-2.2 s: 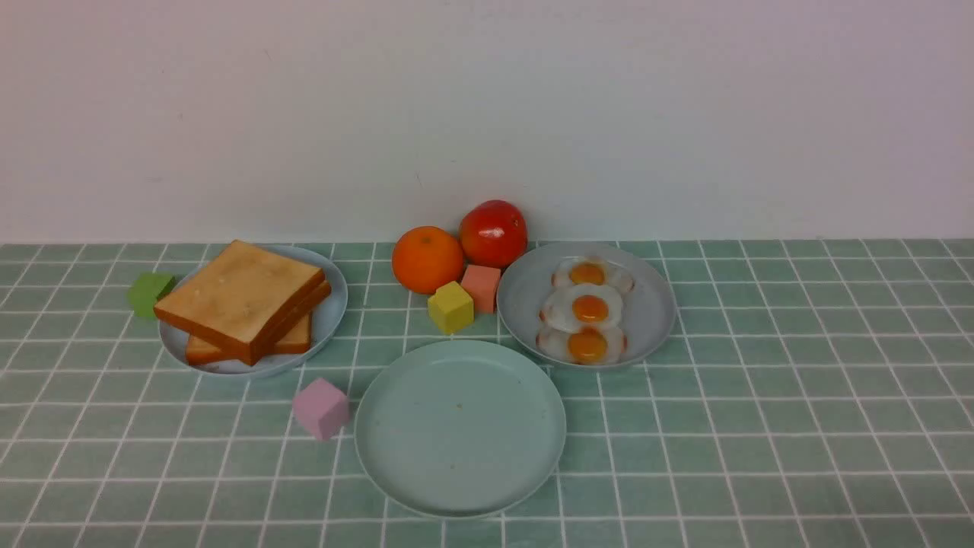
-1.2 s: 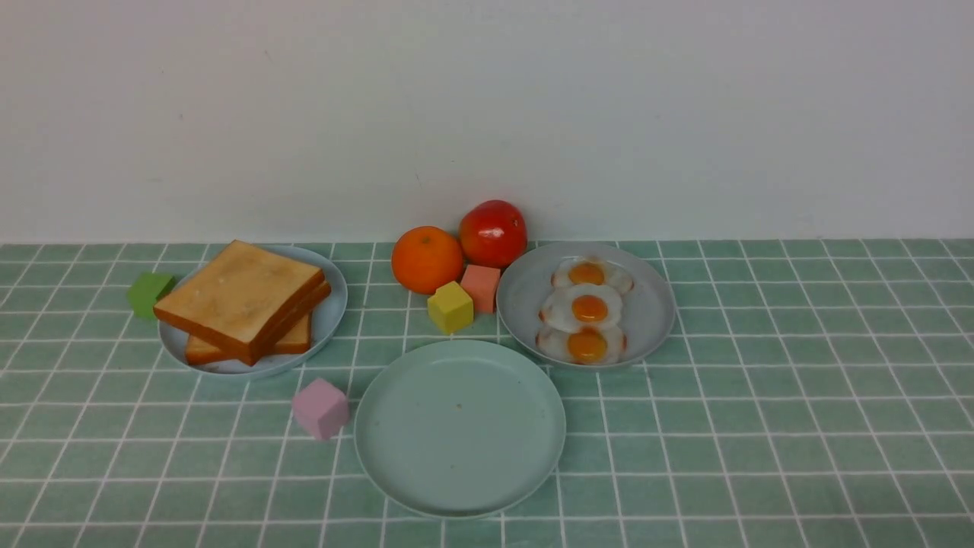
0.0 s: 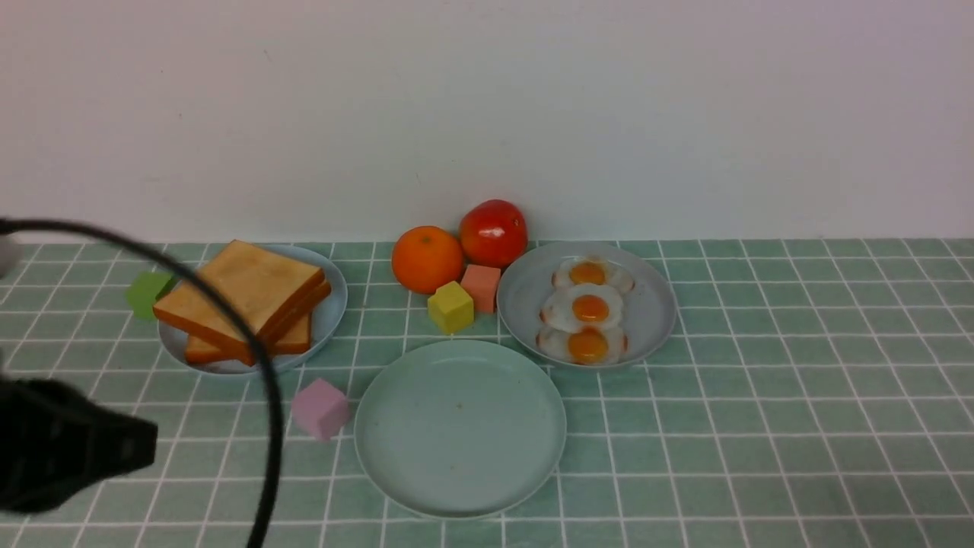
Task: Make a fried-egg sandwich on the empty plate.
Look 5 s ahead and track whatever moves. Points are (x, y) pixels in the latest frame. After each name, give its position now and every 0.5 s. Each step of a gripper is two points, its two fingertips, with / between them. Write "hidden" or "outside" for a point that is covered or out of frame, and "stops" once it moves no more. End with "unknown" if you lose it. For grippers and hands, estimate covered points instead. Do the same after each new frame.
toast slice: (239, 295) (239, 295) (239, 295) (236, 295) (248, 302) (332, 343) (415, 385) (466, 409) stops
robot's left gripper: (139, 448)/(142, 448) (226, 318)/(227, 318) (231, 306)/(265, 315) (246, 318)/(280, 331) (249, 276)/(251, 277) (460, 414)/(462, 416) (457, 421)/(462, 430) (441, 358)/(489, 409) (304, 262)/(304, 262) (195, 366)/(195, 366) (198, 364)/(198, 364)
robot's right gripper: outside outside outside (972, 390)/(972, 389) (972, 396)/outside outside outside (936, 406)/(948, 402) (701, 336)/(724, 340) (610, 295)/(636, 309) (605, 296)/(628, 313)

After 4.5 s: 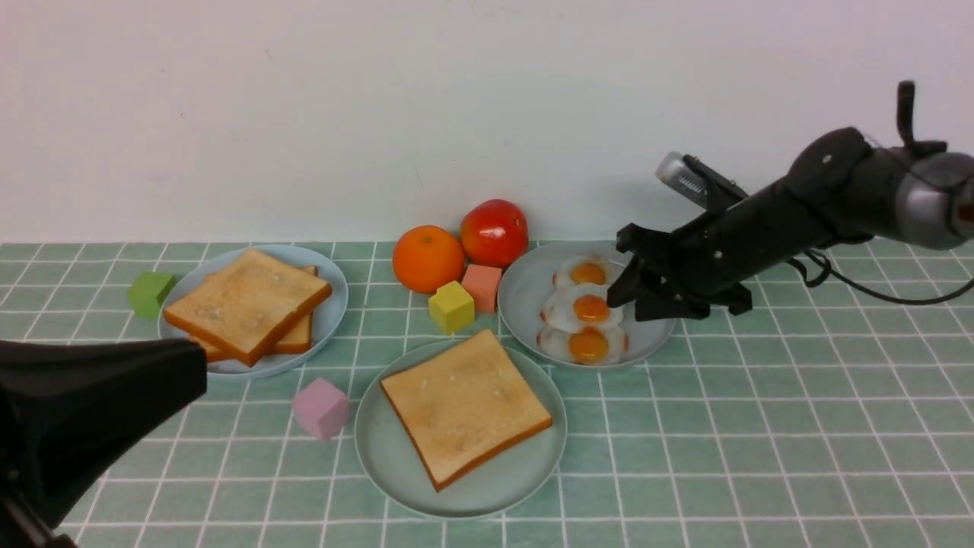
fried egg: (583, 309) (579, 308) (576, 307) (572, 306) (524, 339) (476, 373) (457, 389) (471, 393) stops
robot's left gripper: (195, 366)/(195, 366) (198, 364)/(198, 364) (200, 369)/(201, 369) (202, 382)/(202, 382) (188, 397)/(188, 397) (172, 413)/(173, 414) (164, 437)/(166, 439) (160, 447)/(164, 451) (215, 459)/(215, 460) (251, 327)/(251, 327) (261, 294)/(298, 311)
robot's right gripper: (610, 295)/(636, 309) (605, 296)/(628, 313) (598, 298)/(618, 314) (600, 299)/(605, 304) (611, 211)/(617, 215) (465, 366)/(472, 368) (483, 358)/(490, 361) (501, 348)/(535, 359) (718, 308)/(729, 307) outside outside

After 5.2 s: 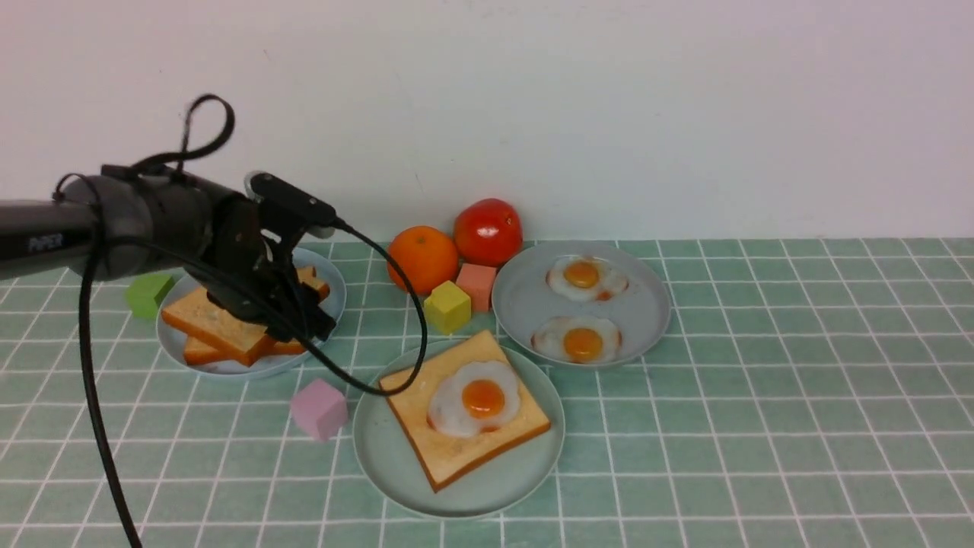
toast slice: (248, 306) (335, 330) (431, 373) (466, 396) stops
robot's left gripper: (267, 305)/(302, 325) (272, 297)/(275, 299) (459, 393)/(462, 397) (497, 420)/(499, 425) (490, 412)/(505, 444) (468, 366)/(502, 412) (193, 371)/(193, 372) outside outside stops

